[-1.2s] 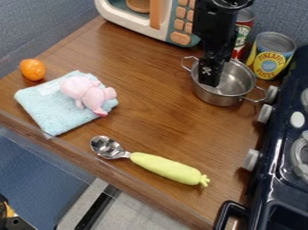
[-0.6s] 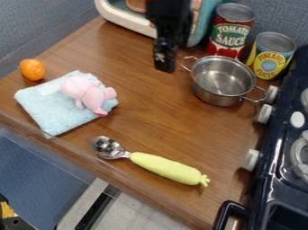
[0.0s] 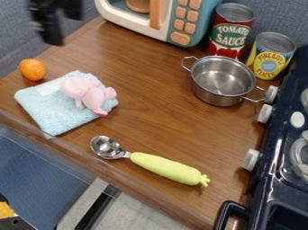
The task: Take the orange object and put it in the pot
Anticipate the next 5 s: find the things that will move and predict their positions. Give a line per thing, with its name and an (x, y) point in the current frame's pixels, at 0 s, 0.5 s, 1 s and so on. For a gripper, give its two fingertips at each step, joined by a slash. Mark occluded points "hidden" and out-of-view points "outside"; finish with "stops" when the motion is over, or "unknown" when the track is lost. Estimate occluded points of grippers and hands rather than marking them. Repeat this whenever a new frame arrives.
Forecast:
orange toy fruit: (33, 70) (33, 70) (33, 70) (35, 68) (38, 68) (57, 51) (123, 30) (188, 57) (228, 77) (229, 84) (224, 86)
black robot gripper: (53, 44)/(75, 19) (9, 55)/(26, 28) (10, 71)/(30, 48) (21, 78)/(41, 59) (28, 78)/(45, 62) (46, 62)/(62, 45) (110, 41)/(125, 23) (175, 68)/(190, 49) (215, 85)/(230, 67) (215, 87)/(232, 70) (208, 87)/(230, 71)

